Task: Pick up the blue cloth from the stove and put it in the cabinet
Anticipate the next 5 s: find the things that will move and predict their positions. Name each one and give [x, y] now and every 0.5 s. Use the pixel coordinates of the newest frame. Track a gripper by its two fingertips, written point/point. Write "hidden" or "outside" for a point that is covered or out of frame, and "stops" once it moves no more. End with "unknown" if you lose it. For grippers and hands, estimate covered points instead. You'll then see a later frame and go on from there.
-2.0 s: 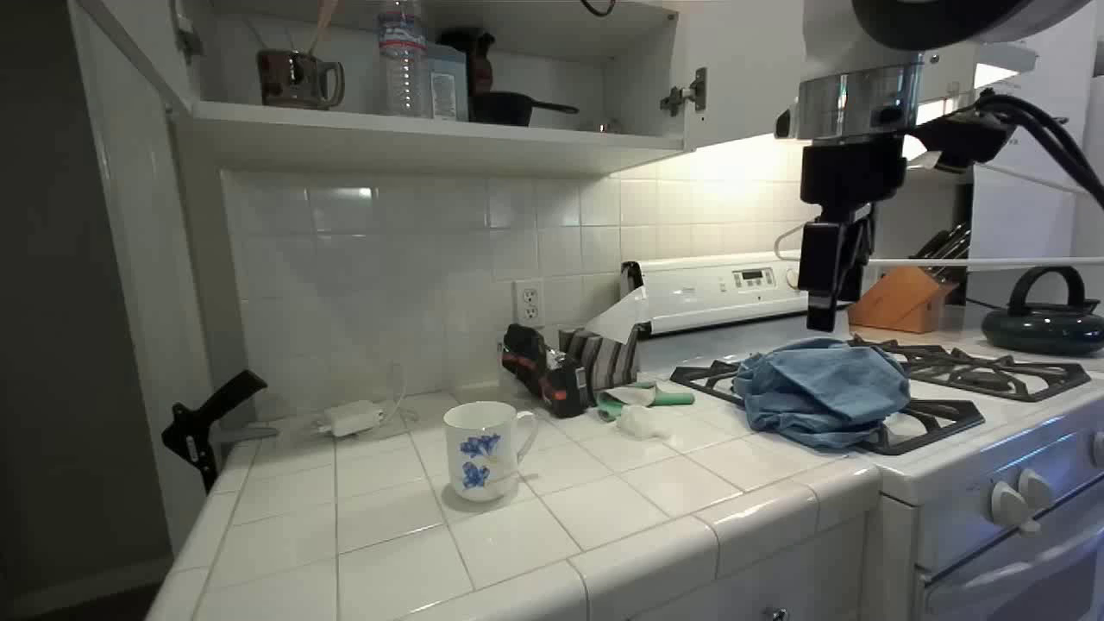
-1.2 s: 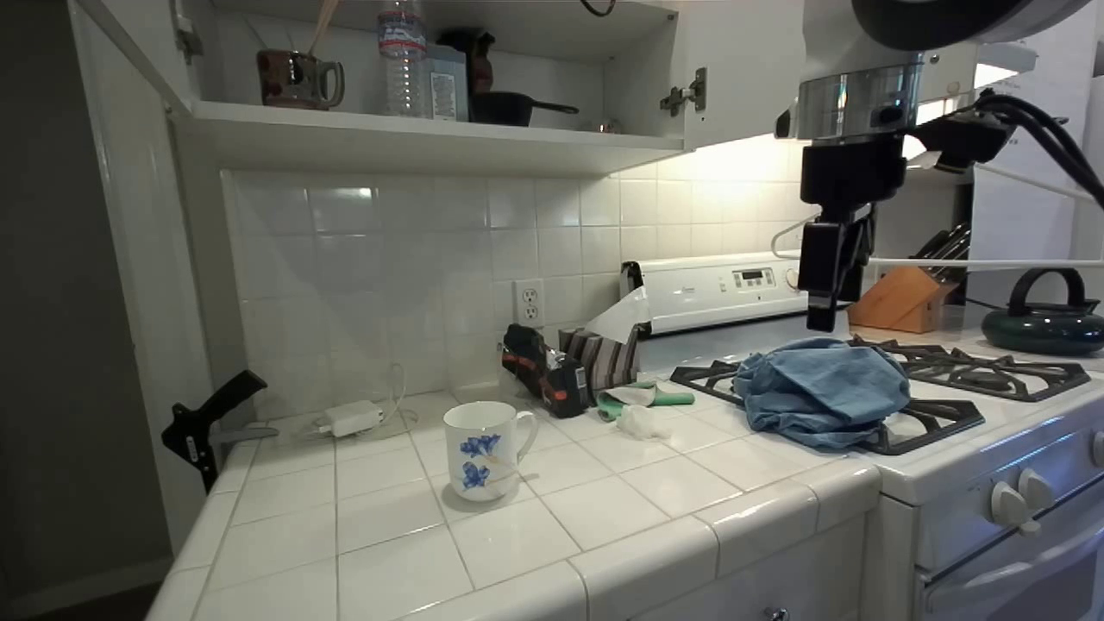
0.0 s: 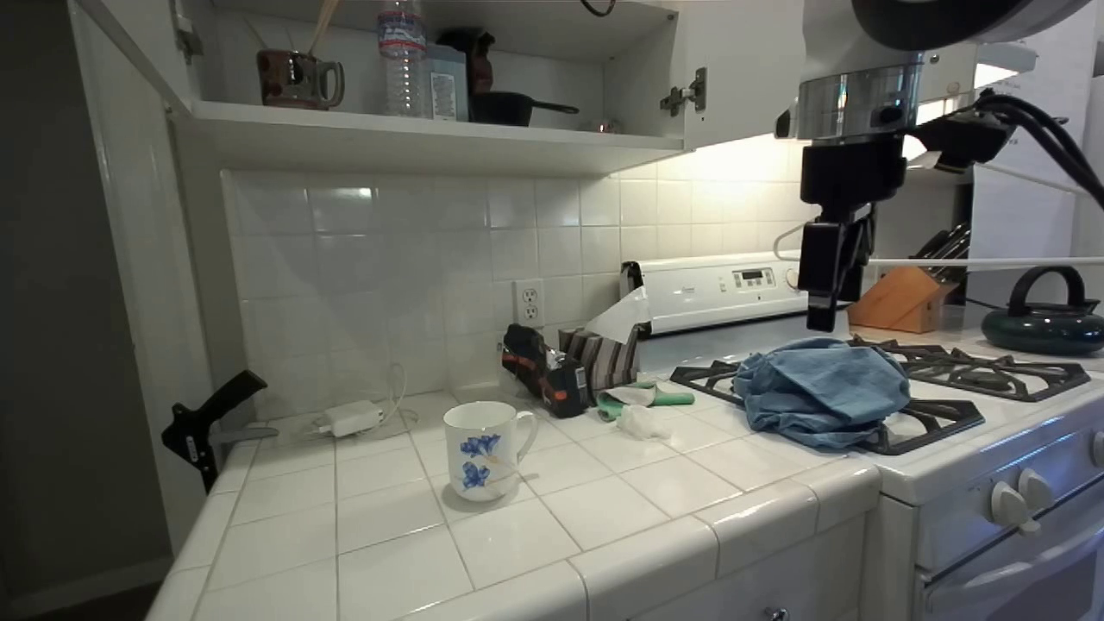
blue cloth: [821, 392] [821, 392] [821, 392] [821, 392] [821, 392] [821, 392] [821, 392] [821, 394] [819, 395] [805, 395] [750, 395]
gripper: [846, 301]/[821, 328] [809, 296]/[779, 321] [769, 275]/[742, 308] [812, 280]/[782, 317] [814, 335]/[780, 375] [828, 339]/[785, 371] [829, 360]/[781, 384] [836, 378]/[790, 395] [823, 390]/[804, 397] [808, 394]/[801, 396] [750, 363]/[743, 365]

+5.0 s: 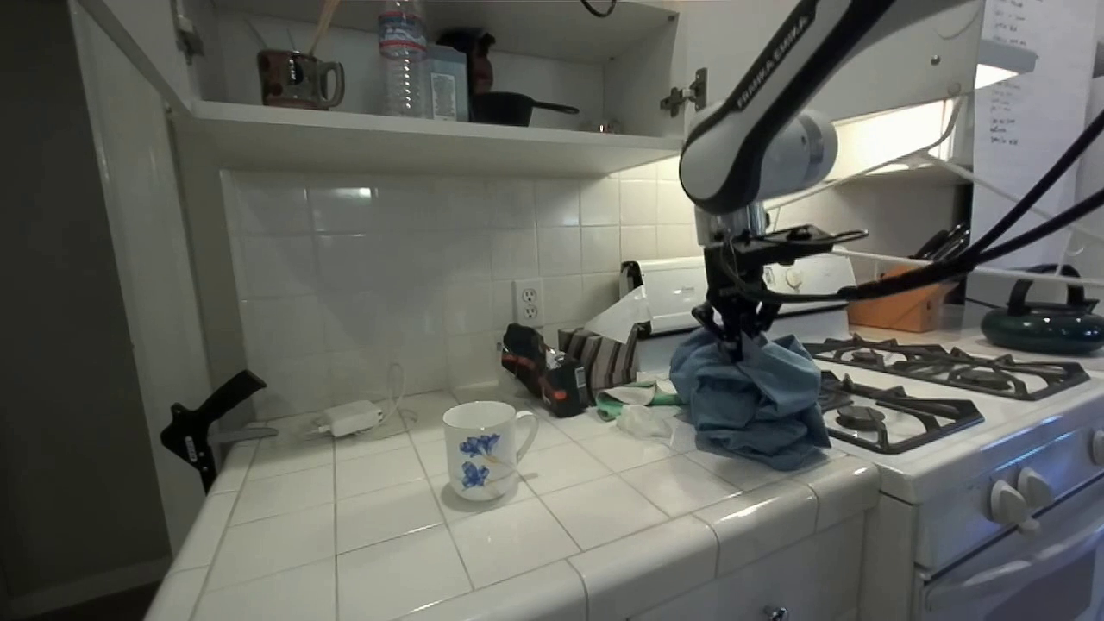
blue cloth: [750, 395] [710, 334] [665, 212] [610, 118] [605, 85] [612, 82] [611, 90] [609, 102] [594, 104] [582, 100] [580, 98]
white clothes hanger: [942, 219] [956, 204] [941, 217] [962, 201] [961, 204] [953, 213] [958, 208] [948, 214] [949, 213] [956, 207] [943, 217]
gripper: [750, 363]/[743, 365] [729, 274]/[722, 275] [699, 145]/[692, 145] [633, 33]/[626, 30] outside [636, 31]/[630, 28] [629, 40]/[624, 36] [629, 78]/[624, 74] [594, 97]/[588, 94] [582, 83]/[577, 81] [590, 88]/[575, 84]

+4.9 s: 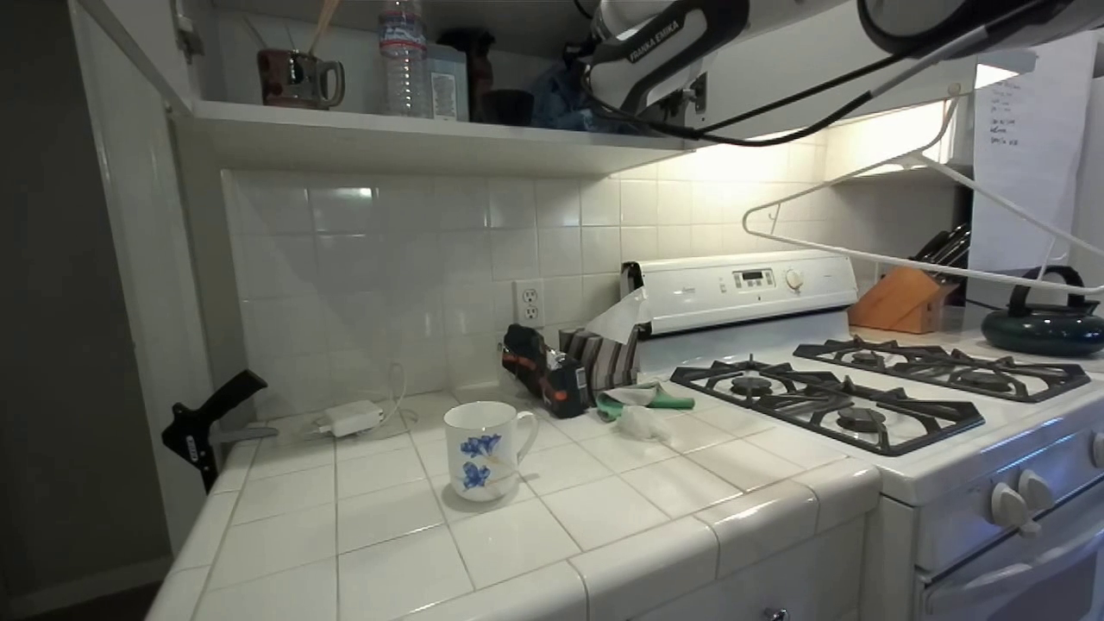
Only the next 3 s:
white clothes hanger: [937, 221] [959, 205] [951, 214] [949, 215] [950, 213] [959, 205] [932, 219]
gripper: [587, 86]/[579, 84] [595, 76]/[577, 70] [628, 69]/[589, 53] [627, 57]/[585, 35] [671, 54]/[625, 35] [674, 98]/[621, 85] [791, 175]/[736, 170]

